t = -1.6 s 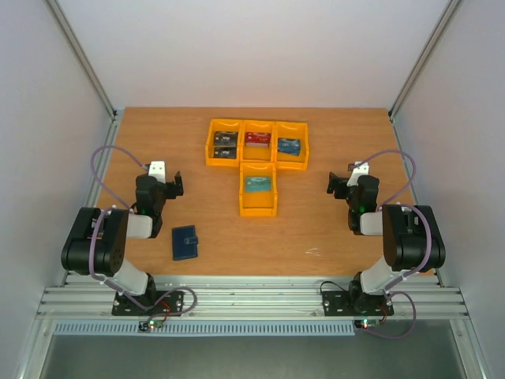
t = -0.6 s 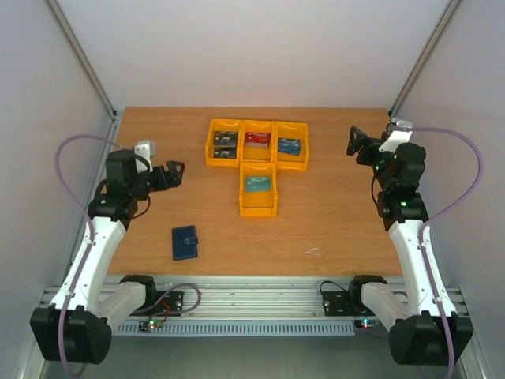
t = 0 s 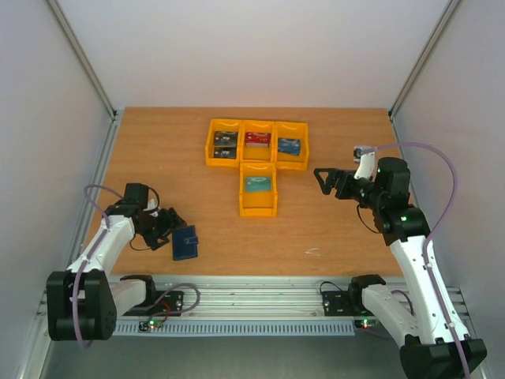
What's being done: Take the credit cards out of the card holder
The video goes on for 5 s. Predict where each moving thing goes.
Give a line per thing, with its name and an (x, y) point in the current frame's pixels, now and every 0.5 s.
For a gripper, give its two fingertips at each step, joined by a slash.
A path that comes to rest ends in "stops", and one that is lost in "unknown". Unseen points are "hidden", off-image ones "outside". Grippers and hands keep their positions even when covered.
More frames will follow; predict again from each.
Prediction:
blue card holder: (185, 242) (189, 239) (193, 228) (197, 181) (204, 161) (208, 165) (209, 166) (211, 162) (197, 151) (199, 156) (200, 158)
robot's left gripper: (169, 239)/(185, 223) (172, 237)/(182, 227) (181, 224)/(181, 224) (182, 154)/(183, 155) (188, 146)/(188, 147) (192, 148)/(192, 149) (202, 164)/(207, 177) (209, 174)/(209, 176) (193, 158)/(195, 159) (197, 162)/(199, 163) (197, 164)/(199, 164)
robot's right gripper: (313, 176)/(339, 168) (305, 185)/(329, 173) (296, 182)/(318, 169) (242, 177)/(251, 150) (215, 174)/(217, 152) (210, 163)/(211, 161) (219, 171)/(218, 167) (219, 172)/(218, 163) (216, 168)/(224, 154) (202, 158)/(209, 148) (205, 158)/(209, 153)

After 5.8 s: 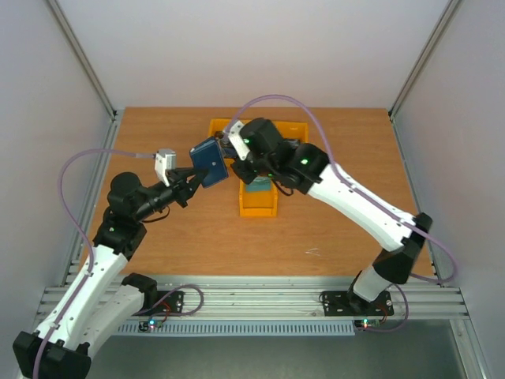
blue card holder: (210, 162) (216, 168) (219, 177) (218, 173) (221, 158) (219, 156) (213, 158) (204, 159) (201, 160) (205, 160) (211, 160)
black VIP credit card: hidden hidden hidden hidden hidden hidden (208, 161) (200, 160) (197, 162) (201, 163) (205, 165)
robot's left gripper: (204, 169)/(206, 170) (212, 172)/(213, 174) (215, 182)/(215, 184) (215, 180)/(215, 183) (199, 152)/(215, 169) (200, 156)/(216, 172) (205, 163)/(206, 164) (196, 163)/(198, 164) (190, 164)/(192, 165) (201, 162)/(202, 163) (205, 167)/(206, 168)
robot's right gripper: (233, 158)/(235, 155) (232, 163)/(235, 155) (232, 186)/(235, 162) (225, 184)/(225, 181) (228, 165)/(228, 164) (229, 163)/(230, 162) (231, 164)/(232, 164) (223, 179)/(232, 160) (195, 183)/(198, 169) (220, 165)/(222, 158) (221, 169)/(221, 169)

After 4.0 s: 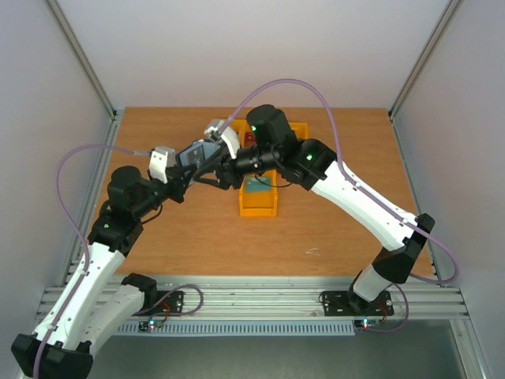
blue card holder: (200, 160) (206, 160) (211, 160) (215, 160) (218, 161) (219, 162) (217, 162) (215, 161) stops
black VIP credit card: (197, 162) (201, 163) (206, 165) (209, 166) stops
robot's left gripper: (191, 164)/(193, 165) (202, 162)/(202, 163) (205, 167)/(206, 168) (205, 166)/(206, 170) (207, 169)/(207, 170) (208, 170)/(208, 172) (208, 169)/(209, 171) (207, 167)/(208, 168) (205, 168)/(206, 170) (204, 167)/(204, 169) (207, 168)/(209, 174)
robot's right gripper: (197, 179)/(199, 167) (220, 166)/(222, 159) (221, 169)/(221, 169) (222, 169)/(222, 169) (226, 170)/(226, 169) (230, 172)/(230, 168) (225, 167)/(225, 166) (219, 167)/(219, 164) (217, 169)/(217, 166) (216, 166)/(216, 165) (221, 163)/(221, 162)

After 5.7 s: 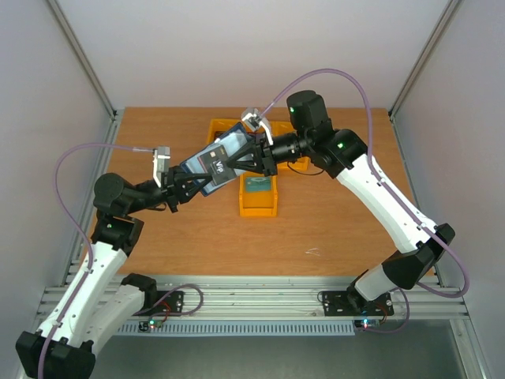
robot's right gripper: (229, 164)/(229, 163) (232, 165)/(233, 160) (230, 168)/(232, 160) (225, 174)/(226, 169) (228, 174)/(228, 174) (230, 177)/(230, 173) (236, 173)/(237, 168) (233, 174)/(234, 169) (227, 174)/(227, 173) (227, 177)/(227, 177) (230, 178)/(230, 177)

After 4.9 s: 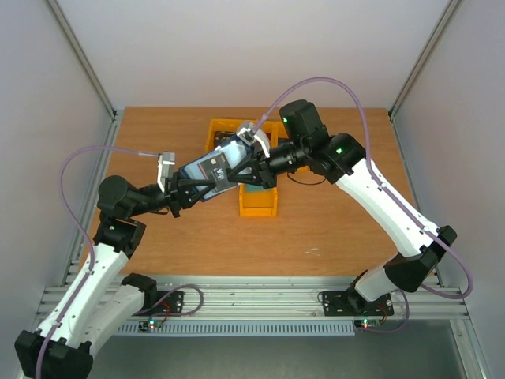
blue card holder: (217, 167) (222, 167) (222, 167) (222, 167) (223, 166) (222, 165) (211, 169) (185, 184) (175, 207) (171, 214) (170, 214)
black VIP credit card: (218, 173) (223, 172) (223, 172) (224, 171) (230, 168) (242, 161) (255, 152) (261, 152) (254, 153) stops
robot's left gripper: (213, 179)/(213, 181) (213, 180)/(213, 181) (214, 180)/(214, 182) (214, 180)/(214, 182) (214, 180)/(214, 182) (213, 179)/(214, 181) (211, 175)/(211, 176) (183, 190)/(184, 189) (167, 223)/(172, 215) (137, 231)/(153, 206) (172, 157)/(197, 178)
robot's right gripper: (230, 177)/(230, 177) (235, 177)/(235, 176) (237, 177)/(237, 177) (237, 177)/(237, 176) (238, 176)/(238, 176) (246, 170)/(246, 170) (266, 155)/(266, 155) (269, 158)/(269, 158) (262, 160)/(262, 160) stops

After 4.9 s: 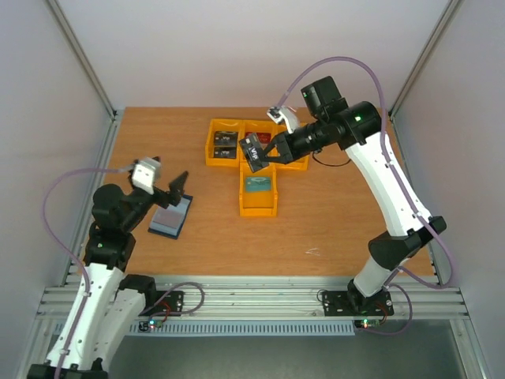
black VIP credit card: (254, 152) (235, 163) (232, 165) (230, 156) hidden hidden hidden hidden hidden (226, 139) (226, 139)
robot's left gripper: (160, 158)/(188, 172) (223, 164)/(225, 180) (229, 171)/(230, 172) (228, 165)/(228, 165) (228, 161)/(228, 161) (225, 133)/(225, 133) (225, 134)/(225, 134) (227, 133)/(227, 138) (228, 128)/(230, 142) (219, 110)/(230, 128) (141, 181)/(166, 176)
robot's right gripper: (260, 158)/(260, 158) (242, 169)/(243, 169) (238, 170)/(239, 170) (250, 163)/(272, 150) (295, 149)/(324, 140) (315, 135)/(342, 132) (324, 126)/(350, 125) (327, 124)/(352, 124) (326, 124)/(350, 124) (322, 122)/(344, 122) (264, 151)/(284, 142)

